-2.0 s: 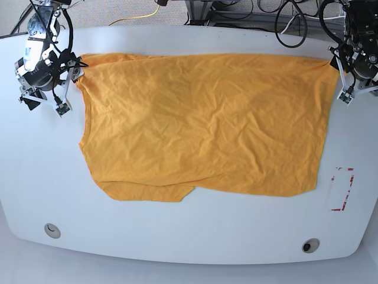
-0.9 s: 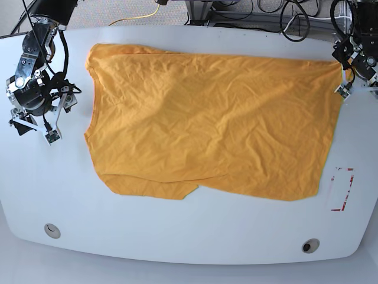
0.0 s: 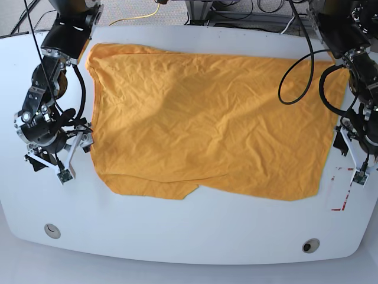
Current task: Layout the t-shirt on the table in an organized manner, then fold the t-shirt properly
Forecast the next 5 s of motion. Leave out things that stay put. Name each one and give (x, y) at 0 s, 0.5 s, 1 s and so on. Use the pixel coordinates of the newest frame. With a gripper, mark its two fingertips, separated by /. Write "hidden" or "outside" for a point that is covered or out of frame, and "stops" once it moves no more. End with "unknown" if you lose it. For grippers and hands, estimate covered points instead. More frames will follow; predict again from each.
orange t-shirt: (211, 122) (211, 122) (211, 122) (211, 123) (209, 127) (207, 132) (205, 134) stops
robot's left gripper: (372, 171)/(344, 160) (325, 186)/(316, 182) (318, 174)/(318, 174) (309, 161)/(309, 161) (304, 162)/(304, 162) (295, 177)/(295, 177) (292, 195)/(292, 195) (306, 199)/(306, 199) (320, 184)/(310, 179) (325, 176)/(304, 165) (326, 168)/(305, 157)
robot's right gripper: (85, 153)/(56, 164) (97, 167)/(87, 170) (106, 161)/(104, 162) (117, 151)/(115, 151) (114, 155)/(112, 155) (109, 165)/(107, 166) (101, 185)/(92, 186) (90, 172)/(75, 177) (77, 123)/(61, 125) (88, 93)/(58, 94) (89, 80)/(61, 80)

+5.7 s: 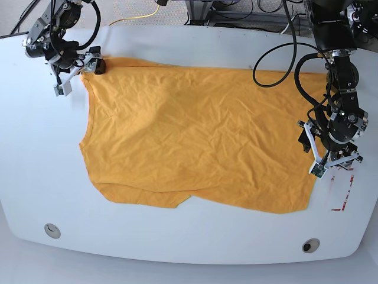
orange t-shirt: (205, 135) (204, 135) (204, 136) (209, 138) (209, 138) (210, 138) (210, 138) (210, 138) (210, 138) (212, 139) (218, 140)
robot's left gripper: (327, 167)/(307, 155) (327, 167)/(307, 155) (328, 162)/(308, 150) (330, 162)/(310, 150) (333, 154)/(314, 141) stops
robot's right gripper: (101, 73)/(79, 73) (96, 78)/(95, 78) (99, 100)/(98, 100) (126, 140)/(126, 140) (140, 146)/(124, 149) (127, 118)/(103, 128) (134, 104)/(111, 114) (137, 112)/(121, 117) (129, 114)/(128, 115) (114, 128)/(114, 128) (117, 155)/(116, 155)

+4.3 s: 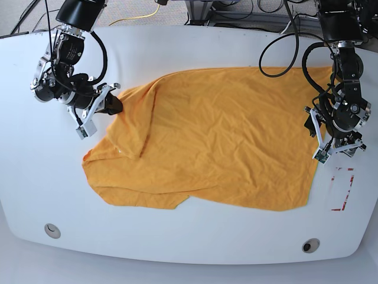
orange t-shirt: (210, 138) (216, 140) (220, 141) stops
robot's right gripper: (121, 112)/(120, 113) (113, 145)/(112, 145) (145, 157)/(144, 157) (177, 141)/(176, 142) (152, 132)/(131, 142) (134, 122)/(113, 131) (141, 129)/(121, 136) (151, 135)/(132, 143) (164, 139)/(150, 146) (166, 135)/(148, 144) (156, 147)/(136, 157)

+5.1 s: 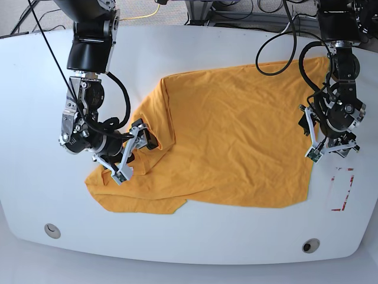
orange t-shirt: (221, 141) (221, 141) (221, 141) (221, 141) (224, 142) (229, 144) stops
robot's right gripper: (155, 148)/(135, 159) (169, 138)/(149, 151) (170, 126)/(151, 140) (164, 131)/(163, 131) (187, 148)/(186, 149) (212, 150)/(189, 166) (166, 150)/(140, 164) (153, 122)/(129, 137) (162, 118)/(139, 130) (160, 121)/(142, 129) (163, 127)/(147, 135)

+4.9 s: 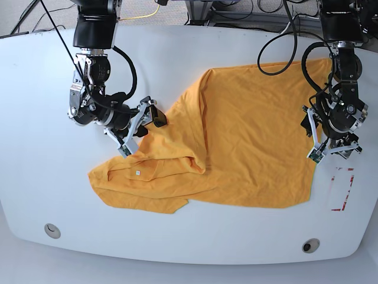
orange t-shirt: (229, 144) (229, 144) (229, 144) (219, 140) (210, 136) (205, 129) (202, 126) stops
robot's right gripper: (163, 127)/(147, 134) (158, 131)/(153, 134) (154, 131)/(154, 131) (126, 126)/(126, 126) (118, 86)/(118, 86) (124, 53)/(123, 53) (116, 51)/(114, 51) (96, 94)/(70, 97) (122, 128)/(101, 129) (138, 125)/(118, 126) (130, 125)/(130, 125)

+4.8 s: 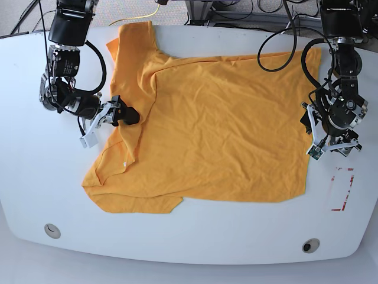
orange t-shirt: (202, 126) (198, 124) (192, 121) (187, 118) (184, 115) (184, 115) (184, 115) (184, 115) (184, 118) (184, 123) (184, 128)
robot's left gripper: (328, 152)/(309, 138) (328, 152)/(309, 138) (328, 152)/(309, 137) (326, 150)/(307, 135) (323, 138)/(305, 122) (325, 137)/(306, 122) (311, 132)/(294, 116) (294, 123)/(293, 123) (293, 124)/(292, 123) (286, 138)/(286, 137) (291, 142)/(290, 142)
robot's right gripper: (137, 124)/(125, 125) (114, 116)/(114, 116) (95, 90)/(94, 90) (87, 77)/(86, 77) (95, 83)/(78, 84) (105, 106)/(79, 115) (132, 101)/(109, 111) (118, 99)/(116, 100) (120, 98)/(118, 98) (124, 109)/(122, 110) (123, 120)/(122, 121)

